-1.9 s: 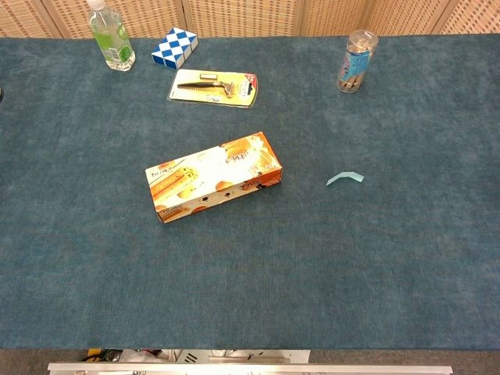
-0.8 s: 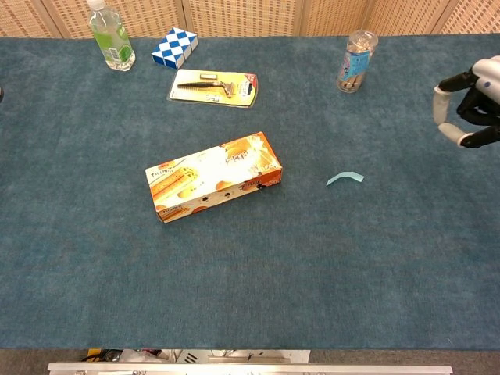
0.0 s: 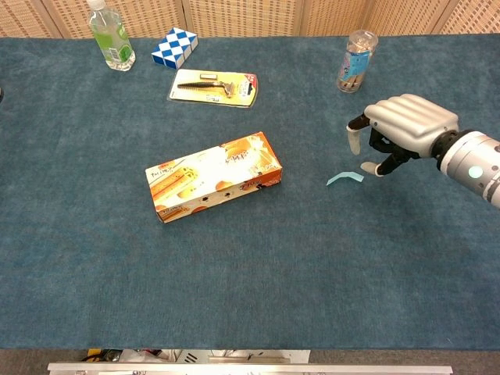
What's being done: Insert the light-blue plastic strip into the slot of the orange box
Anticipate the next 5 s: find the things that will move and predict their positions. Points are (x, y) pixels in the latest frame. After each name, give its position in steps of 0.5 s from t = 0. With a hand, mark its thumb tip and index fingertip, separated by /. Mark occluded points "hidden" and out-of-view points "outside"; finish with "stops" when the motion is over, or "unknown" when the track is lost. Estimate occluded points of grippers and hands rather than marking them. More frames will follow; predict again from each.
light-blue plastic strip: (345, 177) (345, 177) (345, 177) (345, 176) (344, 176) (343, 175) (315, 163) (272, 158) (241, 154) (227, 150) (216, 154)
right robot hand: (362, 166)/(356, 152) (347, 180)/(341, 169) (340, 183)/(334, 172) (333, 181)/(329, 175) (331, 179)/(329, 176) (330, 177)/(330, 174) (303, 161)/(302, 157) (260, 151)/(259, 147) (232, 143)/(232, 139) (218, 138)/(219, 133) (216, 140)/(213, 136)

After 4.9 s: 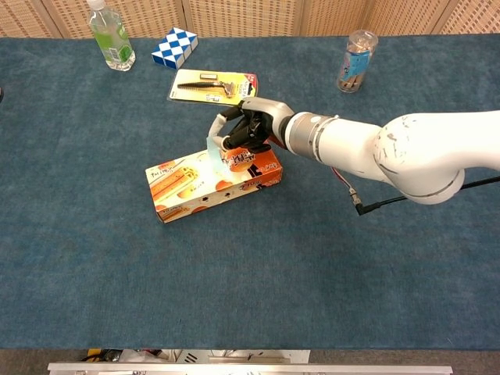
left robot hand: outside outside outside outside outside (12, 133)/(49, 94) (78, 146)/(120, 124) (137, 158)/(180, 144) (168, 165)/(210, 154) (178, 170)/(217, 161) (179, 174)/(217, 166)
right robot hand: (214, 140)/(212, 137) (222, 141)/(217, 132) (232, 131)/(227, 105) (287, 100)/(280, 77) (397, 64)/(386, 66) (474, 63)/(462, 68) (480, 66)/(462, 70) (482, 71)/(458, 71) (485, 74)/(460, 71) (493, 72)/(468, 67) (498, 71)/(472, 64)

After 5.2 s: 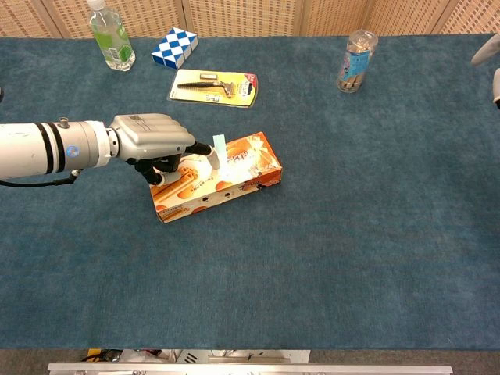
left robot hand: (180, 176)/(217, 167) (181, 178)/(220, 171) (180, 180)/(219, 173) (183, 177)/(223, 169) (185, 177)/(224, 169) (187, 180)/(227, 173) (187, 180)/(227, 172) (186, 178)/(226, 169) (186, 178)/(226, 169) (184, 170)/(224, 156) (119, 118)/(159, 80)
right robot hand: (498, 71)/(473, 63) (498, 71)/(478, 62) (498, 70)/(484, 60) (498, 69)/(492, 59) (498, 66)/(497, 55) outside outside outside outside outside outside

